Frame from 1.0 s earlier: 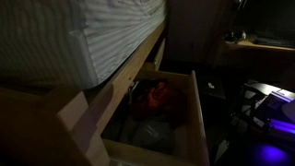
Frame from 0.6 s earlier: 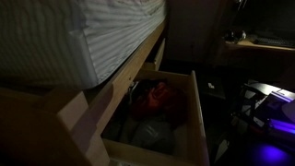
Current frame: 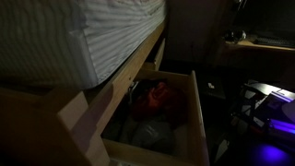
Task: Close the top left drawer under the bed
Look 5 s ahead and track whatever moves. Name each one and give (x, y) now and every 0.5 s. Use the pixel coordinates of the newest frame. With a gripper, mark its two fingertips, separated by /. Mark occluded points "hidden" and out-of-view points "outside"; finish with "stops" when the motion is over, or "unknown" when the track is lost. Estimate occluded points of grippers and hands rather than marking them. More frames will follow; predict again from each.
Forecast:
wooden drawer with clothes: (153, 117) (153, 117) (153, 117) (153, 117) (153, 117) (153, 117) (153, 117) (149, 117) (145, 116) stops
black robot gripper: outside (228, 43)/(233, 45) (227, 74)/(232, 76) (223, 92)/(229, 94) (219, 94)/(225, 96) (206, 92)/(210, 95) (198, 90)/(201, 94) (193, 86)/(196, 90) (189, 83)/(191, 86) stops

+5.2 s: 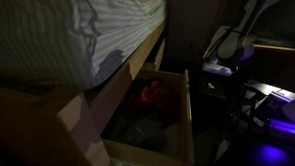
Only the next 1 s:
black robot gripper: (189, 82)/(191, 86) (192, 84)/(195, 87) (195, 85)/(198, 88)

